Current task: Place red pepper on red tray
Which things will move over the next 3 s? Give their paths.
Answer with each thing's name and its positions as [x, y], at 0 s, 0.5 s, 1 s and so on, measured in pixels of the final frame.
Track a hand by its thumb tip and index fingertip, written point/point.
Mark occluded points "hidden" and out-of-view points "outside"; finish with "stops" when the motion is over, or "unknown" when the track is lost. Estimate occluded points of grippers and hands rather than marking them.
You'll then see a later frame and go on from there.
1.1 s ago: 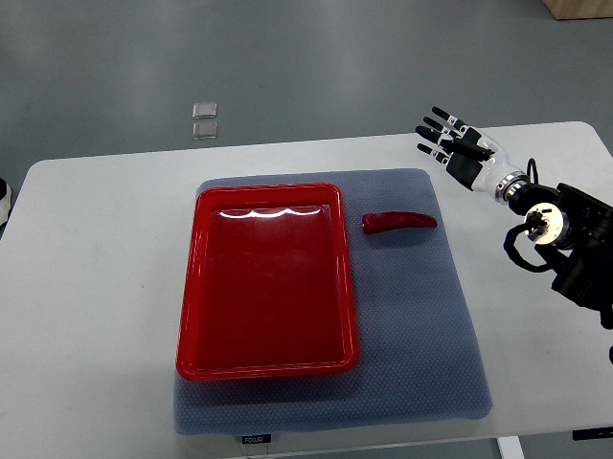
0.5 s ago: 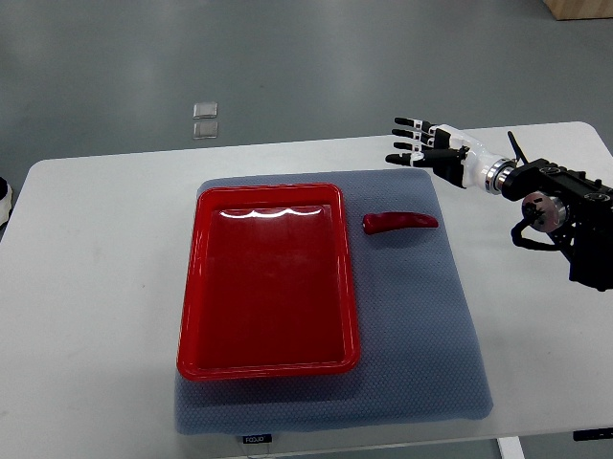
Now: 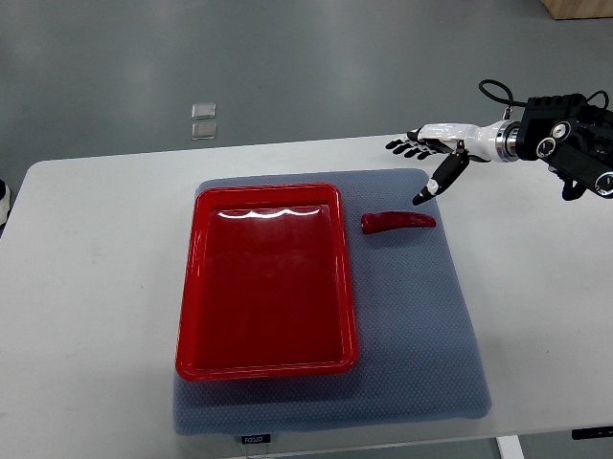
red pepper: [398, 222] [398, 222] [398, 222] [396, 209] [360, 168] [267, 214] [285, 242]
black and white robot hand: [415, 202]/[393, 151] [402, 233]/[379, 186] [400, 236]/[382, 206] [394, 218]/[380, 202] [362, 178]/[344, 162] [271, 225]/[249, 210] [286, 252]/[266, 237]

